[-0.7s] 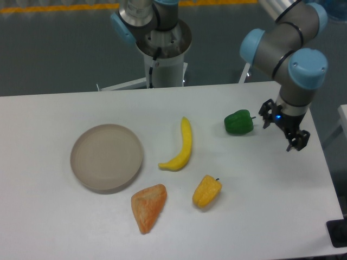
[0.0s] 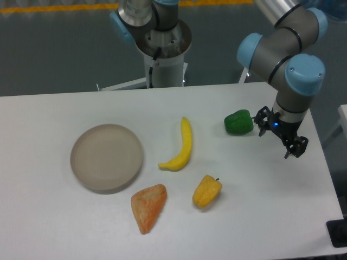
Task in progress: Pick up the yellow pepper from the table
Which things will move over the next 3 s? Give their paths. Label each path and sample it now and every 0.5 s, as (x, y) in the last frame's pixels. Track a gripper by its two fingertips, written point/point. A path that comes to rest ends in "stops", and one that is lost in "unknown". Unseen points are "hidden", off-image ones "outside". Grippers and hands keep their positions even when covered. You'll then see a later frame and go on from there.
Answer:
yellow pepper: (207, 192) (207, 192) (207, 192) (207, 192) (207, 192) (213, 189) (223, 183)
gripper: (288, 155)/(264, 135) (287, 158)/(262, 138) (266, 166)/(240, 149) (235, 187)/(209, 171) (223, 193)/(198, 177) (215, 195)/(198, 183) (219, 185)/(217, 184)

